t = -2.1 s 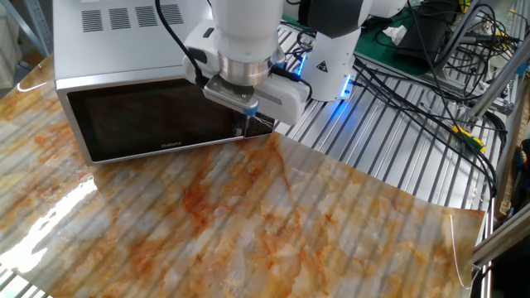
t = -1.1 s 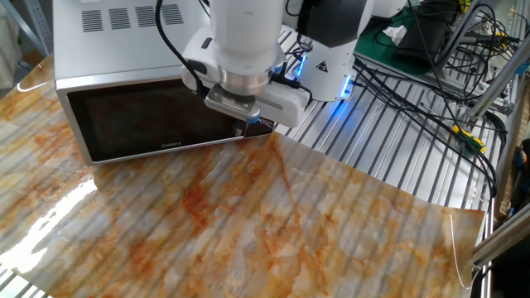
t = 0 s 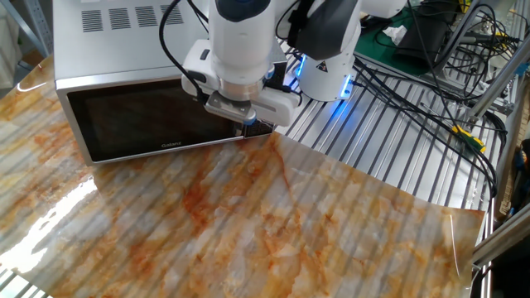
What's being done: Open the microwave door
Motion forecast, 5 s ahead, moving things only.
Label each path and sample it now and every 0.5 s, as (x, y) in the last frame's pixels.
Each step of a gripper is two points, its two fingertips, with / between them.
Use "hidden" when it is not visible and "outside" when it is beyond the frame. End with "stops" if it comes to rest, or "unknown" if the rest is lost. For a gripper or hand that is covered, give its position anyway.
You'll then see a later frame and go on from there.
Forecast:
gripper: (238, 126)/(238, 126) (241, 120)/(241, 120) (242, 114)/(242, 114) (240, 106)/(240, 106) (240, 105)/(240, 105) (240, 104)/(240, 104) (240, 104)/(240, 104) (240, 104)/(240, 104) (223, 98)/(258, 111) stops

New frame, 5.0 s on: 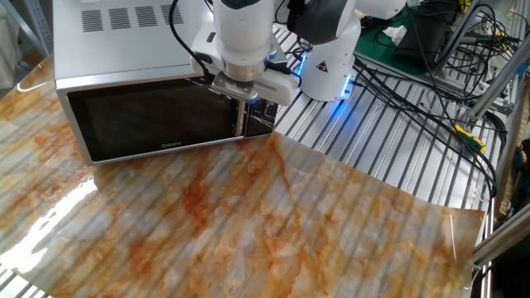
gripper: (226, 98)/(261, 111) (228, 99)/(263, 112) (230, 98)/(265, 111) (230, 99)/(265, 112) (232, 99)/(266, 112) (232, 99)/(267, 112) (232, 99)/(267, 112) (232, 99)/(267, 112) (241, 100)/(248, 102) stops

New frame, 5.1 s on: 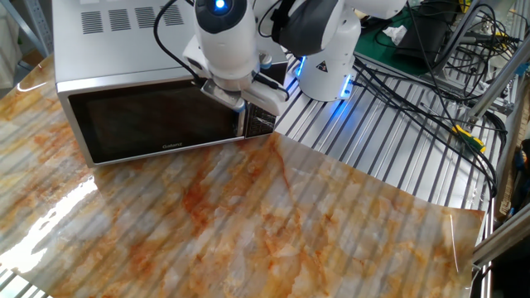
black glass microwave door: (161, 116) (161, 116) (161, 116) (161, 117) (161, 117) (161, 117) (162, 120) (167, 124) stops
gripper: (240, 103)/(246, 106) (240, 103)/(246, 106) (240, 103)/(246, 107) (241, 104)/(247, 107) (241, 104)/(247, 107) (242, 104)/(248, 108) (243, 106)/(249, 110) (250, 111)/(256, 115) (252, 116)/(257, 120) stops

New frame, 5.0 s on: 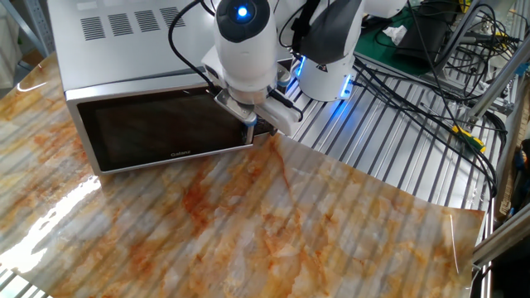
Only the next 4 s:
gripper: (252, 116)/(257, 120) (242, 110)/(272, 133) (242, 102)/(274, 127) (236, 87)/(273, 109) (228, 76)/(267, 94) (220, 77)/(260, 94) (220, 77)/(260, 94) (220, 77)/(260, 94) (236, 87)/(236, 87)

